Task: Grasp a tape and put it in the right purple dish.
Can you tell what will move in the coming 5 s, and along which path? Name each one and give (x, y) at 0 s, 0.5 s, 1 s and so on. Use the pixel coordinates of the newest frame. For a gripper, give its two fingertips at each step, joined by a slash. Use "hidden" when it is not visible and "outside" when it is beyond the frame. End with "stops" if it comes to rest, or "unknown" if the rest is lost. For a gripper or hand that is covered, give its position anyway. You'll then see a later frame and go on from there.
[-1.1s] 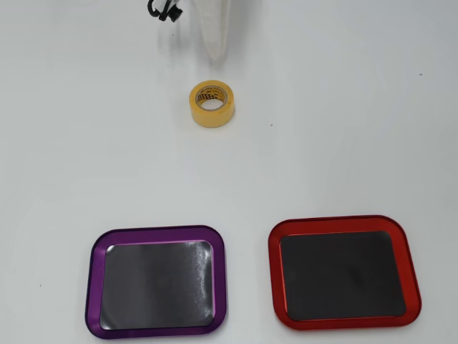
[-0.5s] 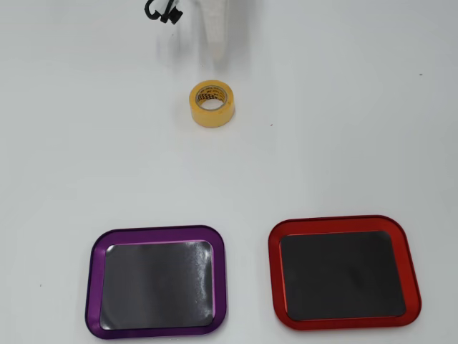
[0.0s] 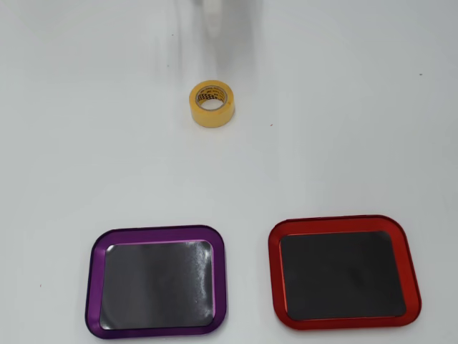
yellow tape roll: (212, 104) (212, 104) (212, 104) (212, 104) (214, 105) (212, 96) (209, 87) (152, 174) (144, 234) (145, 270) (134, 290)
gripper: (210, 34)/(210, 34) (215, 64)/(217, 72) (215, 79)/(219, 97) (214, 75)/(218, 96) (215, 85)/(219, 103) (218, 92)/(218, 93) (195, 67)/(196, 67) (146, 166)/(146, 166) (134, 222)/(134, 222) (138, 224)/(138, 225) (151, 199)/(150, 208)

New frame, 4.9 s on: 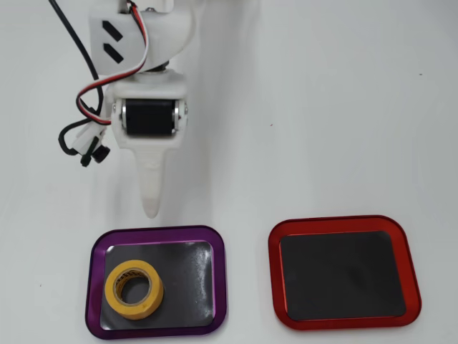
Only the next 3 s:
gripper: (152, 212)/(151, 219) (138, 61)/(126, 64) (185, 8)/(174, 7) (205, 48)/(197, 51) (208, 44)/(207, 44) (210, 49)/(210, 49) (210, 48)/(210, 49)

